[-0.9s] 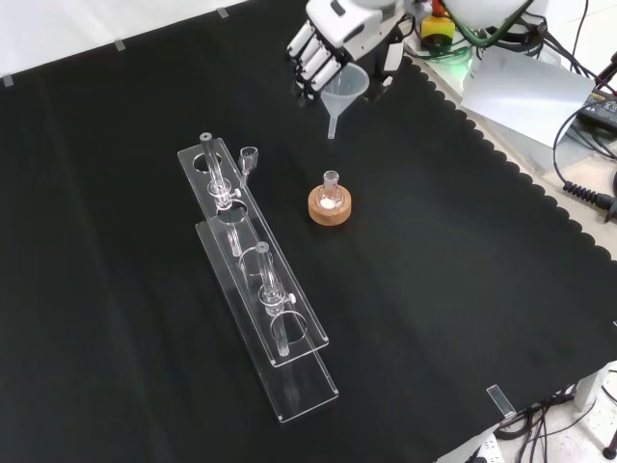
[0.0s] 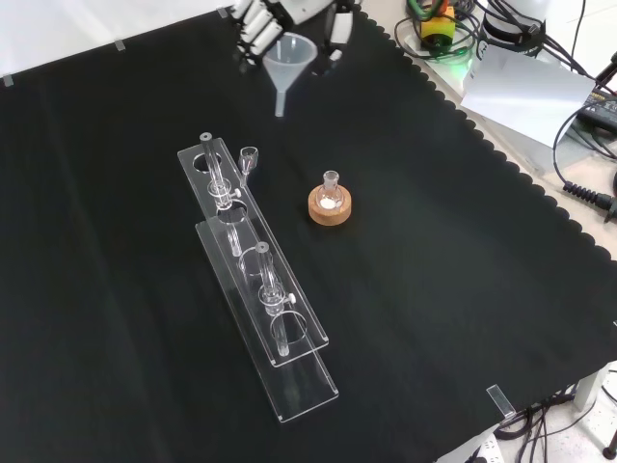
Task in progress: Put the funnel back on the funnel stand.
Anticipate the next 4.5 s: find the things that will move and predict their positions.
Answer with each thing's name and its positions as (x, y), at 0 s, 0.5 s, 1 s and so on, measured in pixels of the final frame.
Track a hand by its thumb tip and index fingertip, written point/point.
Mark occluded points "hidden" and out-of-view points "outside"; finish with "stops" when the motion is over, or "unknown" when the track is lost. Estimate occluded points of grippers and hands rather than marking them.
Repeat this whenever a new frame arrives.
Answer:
translucent plastic funnel: (287, 65) (253, 70) (225, 77) (224, 91) (212, 100) (202, 110) (205, 122) (202, 150) stops
white five-fingered robot hand: (318, 71)/(251, 68) (285, 78)/(215, 75) (259, 86)/(187, 84) (256, 99)/(185, 97) (245, 109)/(174, 109) (236, 119)/(164, 120) (239, 129)/(168, 133) (242, 136)/(148, 138) (255, 132)/(152, 129) (275, 92)/(176, 78)

